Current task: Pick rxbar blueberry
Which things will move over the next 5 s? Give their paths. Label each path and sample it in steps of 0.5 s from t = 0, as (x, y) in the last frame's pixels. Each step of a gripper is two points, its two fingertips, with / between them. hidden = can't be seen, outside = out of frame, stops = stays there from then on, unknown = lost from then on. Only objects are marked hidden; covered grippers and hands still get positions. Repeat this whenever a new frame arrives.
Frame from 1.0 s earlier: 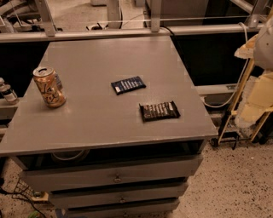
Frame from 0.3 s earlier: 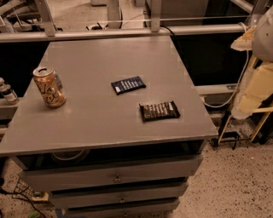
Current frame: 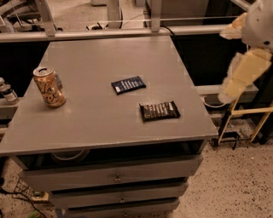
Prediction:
robot gripper: (223, 100)/(221, 34) (202, 86)/(204, 28) (195, 81)/(198, 26) (178, 82)/(181, 36) (157, 85)/(159, 45) (146, 89)/(145, 52) (139, 92)/(135, 55) (134, 95)/(130, 64) (130, 95)/(129, 75) (129, 93)/(128, 77) (128, 91)/(127, 80)

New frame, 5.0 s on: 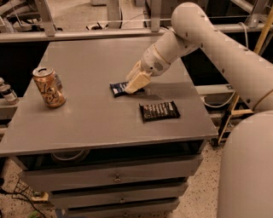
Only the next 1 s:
blue rxbar blueberry bar: (127, 88) (130, 77) (132, 66)
robot gripper: (128, 91)/(127, 80) (131, 75)/(129, 67) (134, 59)/(131, 55)

